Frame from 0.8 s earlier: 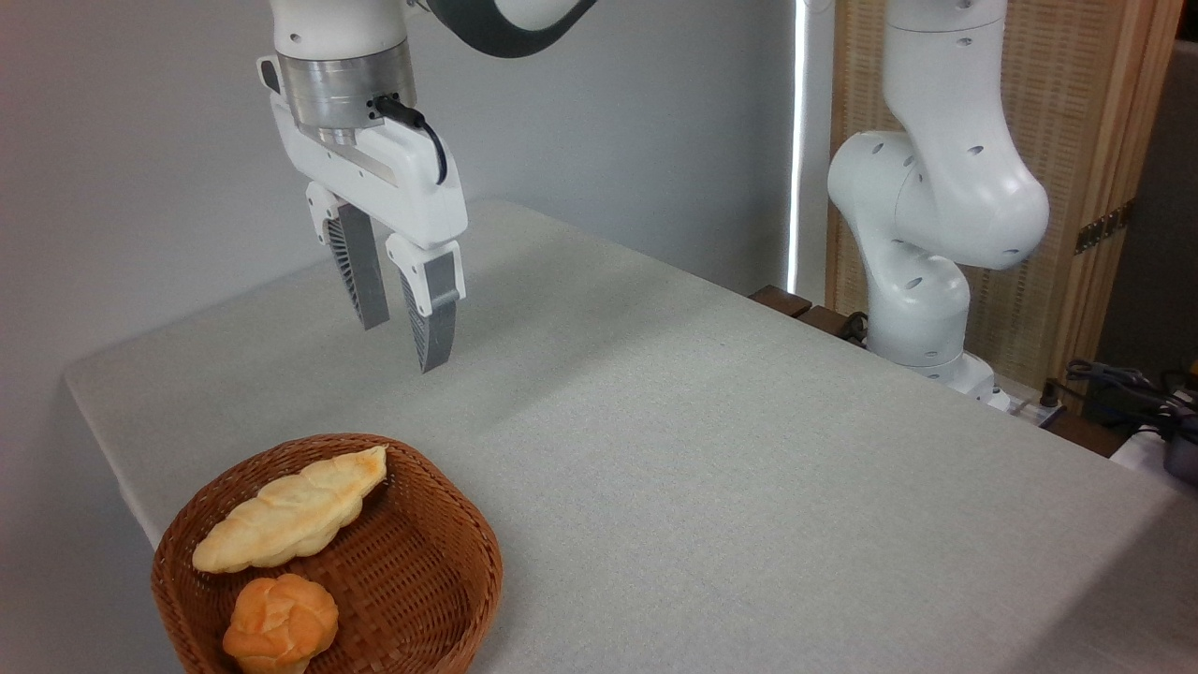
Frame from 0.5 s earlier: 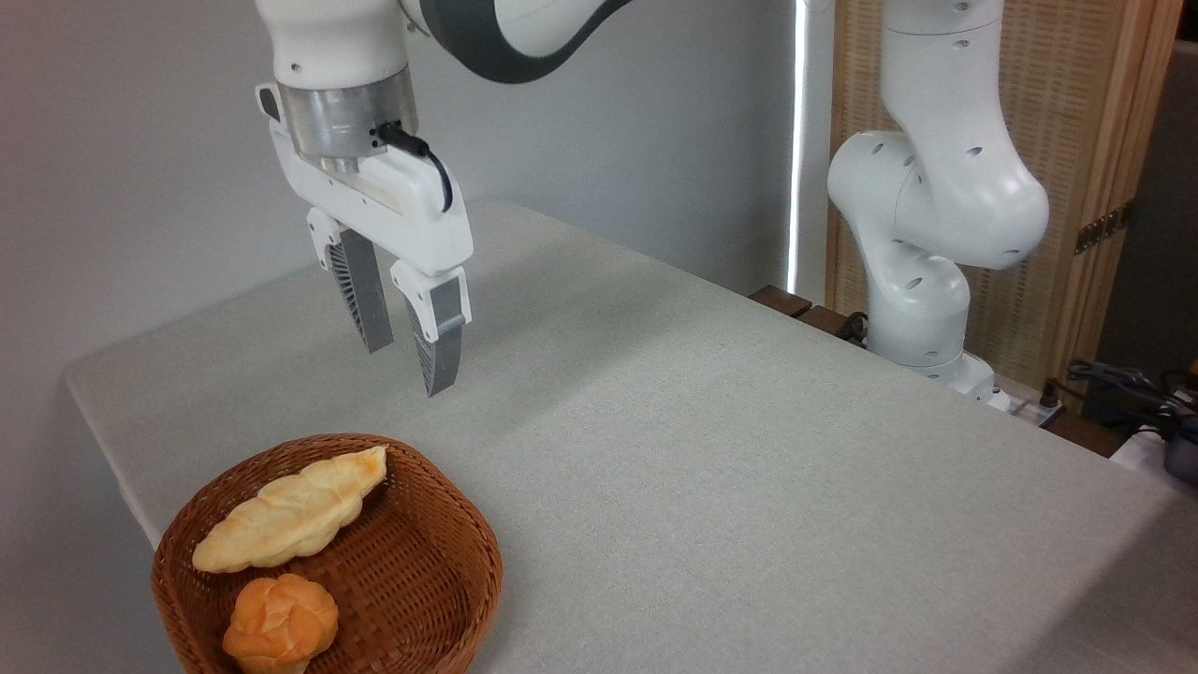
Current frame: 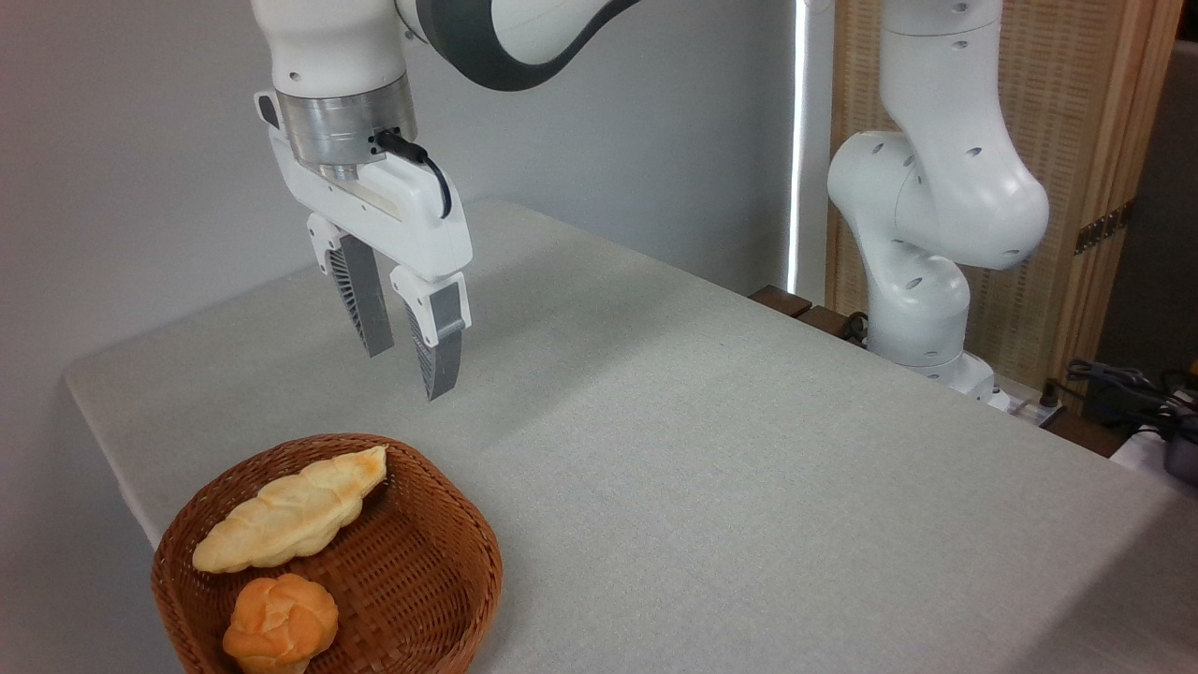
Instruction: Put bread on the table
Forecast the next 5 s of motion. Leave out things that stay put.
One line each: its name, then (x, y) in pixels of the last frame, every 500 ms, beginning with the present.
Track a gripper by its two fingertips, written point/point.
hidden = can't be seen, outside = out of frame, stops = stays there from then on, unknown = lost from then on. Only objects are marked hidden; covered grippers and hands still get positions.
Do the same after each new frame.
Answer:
robot gripper: (382, 352)/(442, 393) (382, 352)/(442, 393) (343, 386)/(403, 434) (287, 461)/(348, 513) (260, 476)/(323, 530) (264, 494)/(326, 549) (263, 498)/(326, 550) (258, 499)/(323, 549) (254, 499)/(319, 550) stops

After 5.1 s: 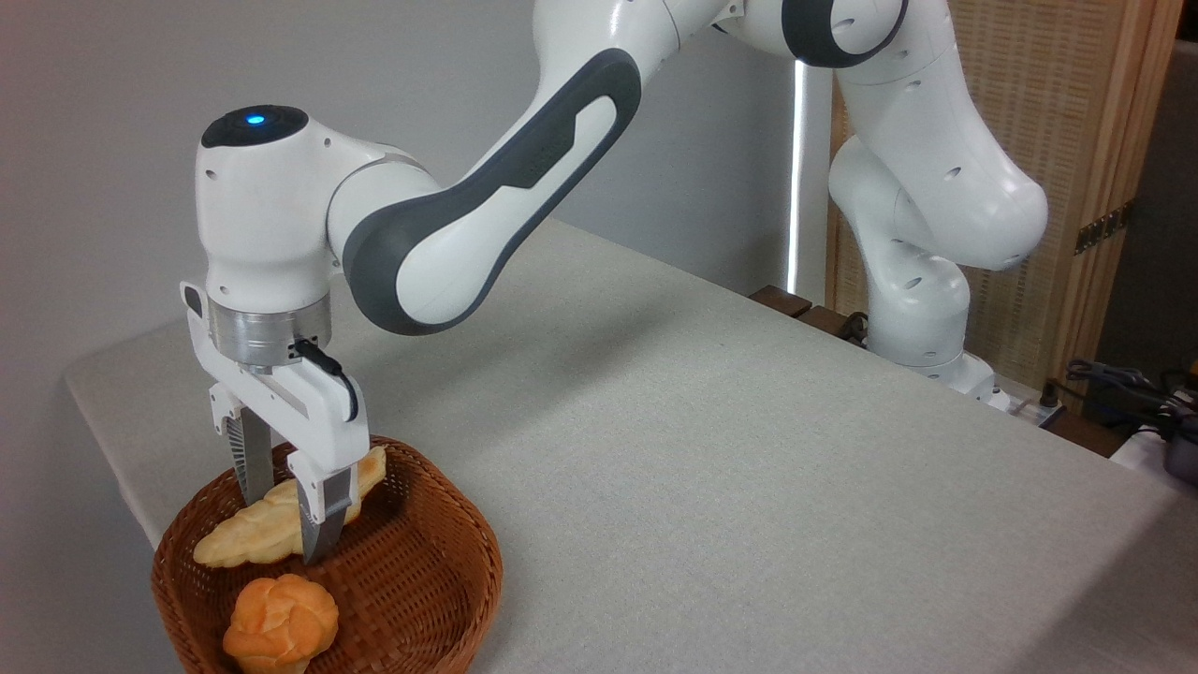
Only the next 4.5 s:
long pale yellow bread: (290, 511) (290, 511) (290, 511) (270, 492) (350, 446) (485, 410) (524, 406) (525, 425) stops
robot gripper: (258, 504)/(318, 560) (260, 504)/(314, 560) (266, 507)/(299, 543) (245, 483)/(279, 519) (328, 434)/(363, 468) (459, 403)/(498, 434) (494, 403)/(535, 434) (485, 400)/(534, 434) (459, 393)/(516, 432) (429, 386)/(492, 429)

